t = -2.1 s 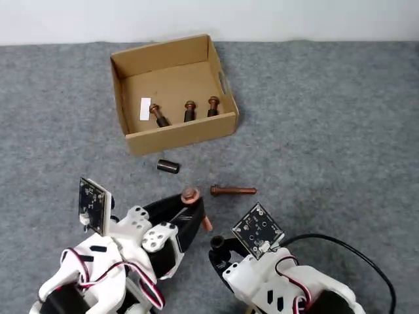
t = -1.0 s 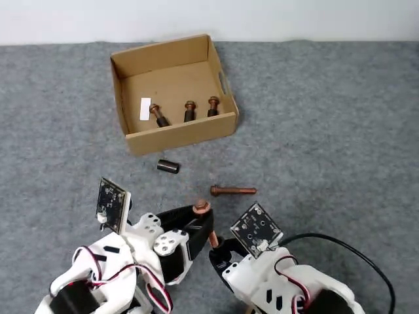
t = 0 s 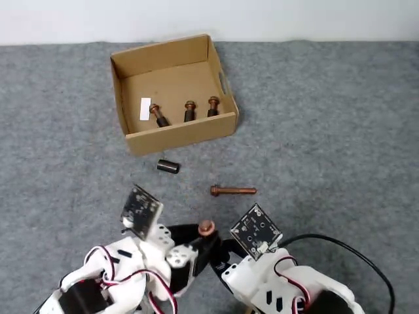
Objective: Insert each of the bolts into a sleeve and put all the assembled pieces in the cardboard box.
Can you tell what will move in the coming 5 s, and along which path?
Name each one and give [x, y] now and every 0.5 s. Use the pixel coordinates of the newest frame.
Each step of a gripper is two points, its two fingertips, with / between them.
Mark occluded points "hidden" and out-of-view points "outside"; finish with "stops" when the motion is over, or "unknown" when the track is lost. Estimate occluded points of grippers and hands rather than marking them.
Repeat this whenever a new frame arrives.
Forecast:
copper bolt: [210, 237] [215, 243] [221, 244] [237, 232] [265, 212] [278, 150] [238, 83] [186, 88] hidden hidden [207, 106]
black sleeve: [219, 249] [219, 249] [222, 248] [238, 238] [265, 217] [277, 156] [272, 86] hidden hidden hidden [208, 113]
left gripper: [204, 228]/[217, 234] [196, 225]/[218, 243] [171, 211]/[190, 227] [140, 194]/[144, 197] [133, 197]/[137, 200] [124, 197]/[129, 199] [120, 196]/[125, 199] [118, 196]/[123, 199] [115, 197]/[120, 200] [112, 200]/[117, 202] [109, 201]/[114, 203]
right gripper: [211, 254]/[226, 244] [212, 254]/[226, 244] [215, 251]/[229, 242] [229, 239]/[245, 232] [256, 216]/[273, 214] [268, 155]/[286, 155] [232, 92]/[247, 89] [185, 105]/[203, 98] [182, 112]/[206, 102] [170, 144]/[191, 133] [160, 170]/[178, 158]

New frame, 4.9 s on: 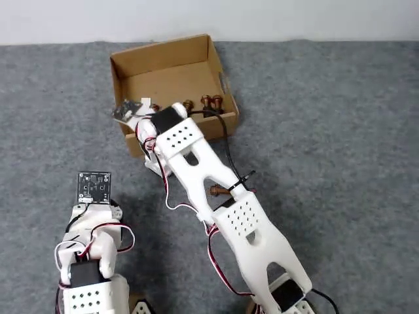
black sleeve: hidden hidden hidden hidden hidden hidden hidden [285, 197] [299, 195] stops
left gripper: [109, 201]/[114, 203] [109, 201]/[114, 203] [109, 201]/[114, 203] [109, 201]/[114, 203] [112, 201]/[117, 203] [115, 200]/[120, 203] [117, 200]/[122, 202] [125, 195]/[130, 198] [155, 182]/[160, 185] [172, 172]/[179, 175] [202, 177]/[215, 181]
right gripper: [160, 169]/[178, 158] [161, 171]/[176, 159] [161, 173]/[174, 161] [169, 174]/[180, 163] [209, 176]/[222, 169] [249, 178]/[263, 174] [265, 190]/[280, 190] [274, 201]/[293, 204] [287, 198]/[306, 203] stops

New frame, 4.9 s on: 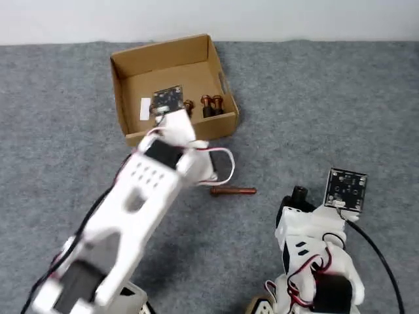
copper bolt: [232, 190] hidden [234, 180] [234, 180] [234, 180] [234, 180] [233, 184] [232, 193] [232, 193] [233, 190] [244, 175]
left gripper: [202, 169]/[213, 175] [205, 209]/[220, 204] [216, 152]/[227, 153] [224, 165]/[246, 170] [218, 182]/[248, 179] [209, 179]/[229, 176] [206, 181]/[226, 177] [204, 184]/[227, 181] [215, 195]/[241, 192] [200, 201]/[223, 199] [220, 177]/[240, 176]

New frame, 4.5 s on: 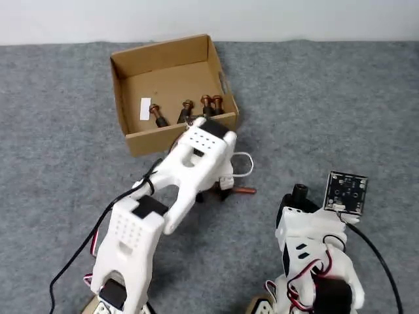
black sleeve: [299, 194] [299, 194] [299, 194] [299, 194] [299, 194] [299, 194] [299, 194] [299, 194] [299, 194] [301, 192] [260, 198]
copper bolt: [233, 190] [244, 175] [256, 161] [261, 152] [246, 163] [230, 173] [218, 182] [221, 180] [228, 178] [245, 178] [223, 192]
left gripper: [200, 201]/[223, 199] [220, 177]/[240, 176] [241, 153]/[256, 154] [254, 137]/[266, 138] [239, 153]/[250, 154] [224, 169]/[235, 169] [213, 180]/[223, 180] [215, 174]/[226, 174] [221, 169]/[232, 168] [239, 163]/[251, 163] [219, 169]/[233, 170]
right gripper: [287, 197]/[306, 203] [287, 197]/[306, 203] [287, 197]/[306, 203] [287, 197]/[306, 203] [287, 197]/[306, 203] [287, 197]/[306, 203] [287, 197]/[306, 203] [287, 197]/[306, 203] [287, 197]/[306, 203] [290, 195]/[309, 200] [250, 204]/[268, 202]

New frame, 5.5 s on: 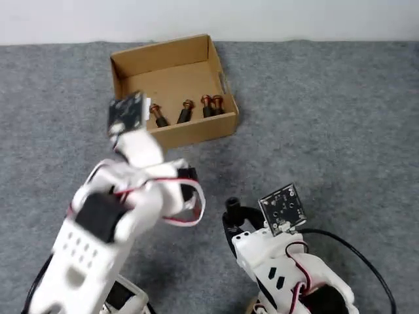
black sleeve: [234, 208] [220, 218] [213, 222] [211, 224] [212, 227] [213, 229] [216, 229] [223, 226] [240, 206] [244, 162] [247, 135]
copper bolt: [192, 193] [185, 188] [191, 188] [196, 197] [198, 207] [209, 222] [216, 226] [223, 221] [240, 202] [244, 157] [247, 130]
left gripper: [183, 171]/[194, 172] [172, 174]/[185, 176] [178, 175]/[191, 177] [185, 183]/[196, 186] [189, 197]/[200, 201] [192, 212]/[215, 222] [177, 206]/[208, 222] [150, 189]/[159, 191] [149, 198]/[155, 202] [143, 196]/[148, 199] [136, 193]/[141, 196]
right gripper: [226, 217]/[243, 211] [213, 227]/[228, 220] [208, 230]/[222, 222] [206, 233]/[220, 224] [206, 235]/[221, 227] [207, 236]/[221, 227] [208, 234]/[223, 225] [215, 227]/[231, 219] [230, 207]/[248, 202] [234, 165]/[252, 161] [224, 127]/[241, 122]

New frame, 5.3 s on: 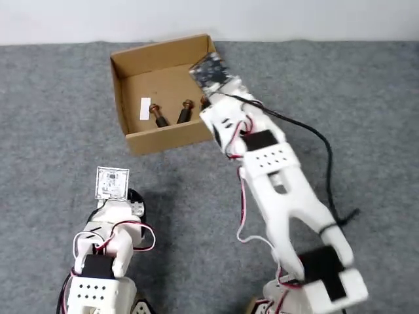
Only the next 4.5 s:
right gripper: [206, 109]/[219, 101] [191, 128]/[201, 118] [205, 128]/[218, 117] [219, 127]/[234, 116] [248, 149]/[263, 141] [275, 183]/[284, 183] [273, 207]/[280, 207] [269, 220]/[276, 219] [271, 229]/[278, 228] [271, 229]/[278, 228]

